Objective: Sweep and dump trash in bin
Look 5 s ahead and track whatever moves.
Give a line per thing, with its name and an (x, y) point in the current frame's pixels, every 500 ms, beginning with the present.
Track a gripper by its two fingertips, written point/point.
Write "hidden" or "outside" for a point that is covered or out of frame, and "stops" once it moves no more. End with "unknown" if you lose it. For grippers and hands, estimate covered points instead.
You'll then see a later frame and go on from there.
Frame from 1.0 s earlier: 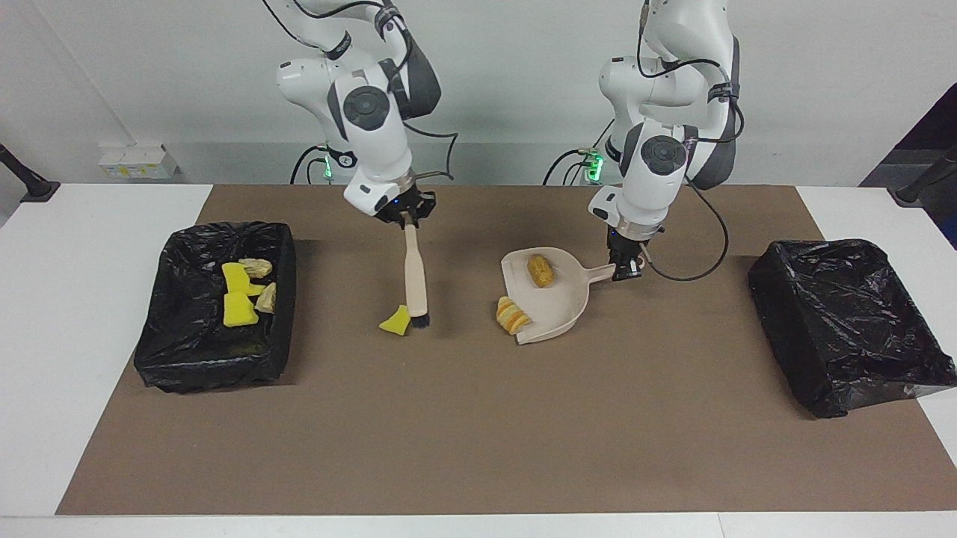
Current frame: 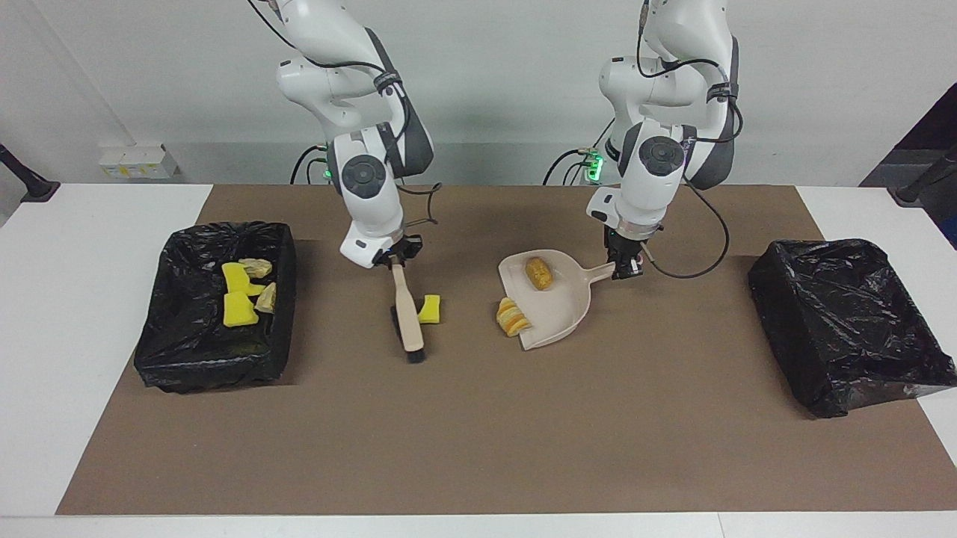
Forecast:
wooden-handled brush: (407, 314) (492, 301) (533, 289) (530, 274) (511, 241) (512, 207) stops
beige dustpan: (547, 294) (546, 293) (536, 290) (540, 292) (556, 297) (586, 294) (639, 287) (734, 291) (796, 289) (873, 290) (914, 291)
yellow sponge piece: (429, 309) (503, 286) hidden hidden (535, 299) (567, 293) (623, 284) (718, 287) (781, 285) (858, 287) (833, 312)
striped croissant: (511, 315) (526, 314) (550, 301) (559, 302) (568, 311) (597, 312) (653, 306) (752, 308) (818, 305) (897, 302) (859, 330)
brown oval bread roll: (538, 272) (533, 271) (535, 266) (540, 266) (552, 271) (582, 270) (634, 259) (723, 262) (782, 258) (851, 258) (822, 286)
robot's left gripper: (611, 268)/(616, 278) (605, 265)/(610, 275) (597, 264)/(602, 275) (599, 267)/(603, 278) (618, 276)/(622, 287) (652, 284)/(657, 295) (700, 273)/(706, 286) (800, 270)/(809, 283) (913, 246)/(927, 258) outside outside
robot's right gripper: (392, 267)/(402, 265) (480, 255)/(491, 252) (518, 242)/(529, 239) (509, 225)/(520, 223) (498, 192)/(509, 190) (503, 164)/(513, 164) (505, 167)/(515, 167) (504, 174)/(513, 174) (501, 180)/(519, 180) (496, 185)/(533, 184) (447, 192)/(490, 194)

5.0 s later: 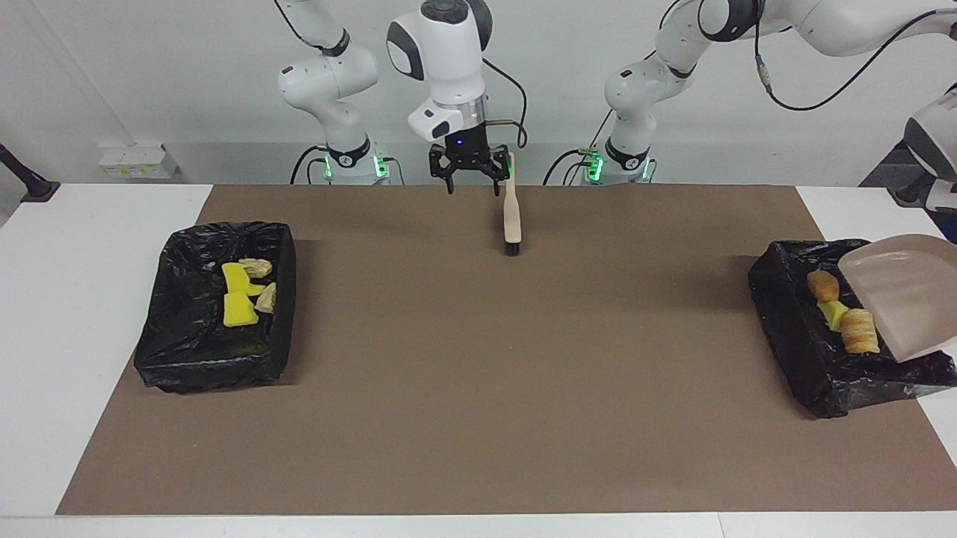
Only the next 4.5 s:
beige dustpan: (914, 291) (921, 277) (886, 276) (779, 308) (693, 336) (631, 355) (546, 366) (537, 365) stops
yellow sponge piece: (833, 312) (836, 306) (845, 314) (851, 305) stops
robot's left gripper: outside outside outside (833, 233)/(851, 241) (715, 257)/(731, 263) (591, 288)/(605, 291) (535, 296)/(549, 298) (552, 295)/(594, 296) (644, 275)/(689, 274) (693, 215)/(741, 218)
robot's right gripper: (451, 193)/(494, 194) (311, 183)/(362, 185) (252, 176)/(306, 185) (233, 185)/(289, 192) (224, 185)/(280, 191) (223, 184)/(279, 191) (220, 185)/(277, 192) (220, 185)/(276, 191) (227, 185)/(283, 190) (227, 186)/(283, 191)

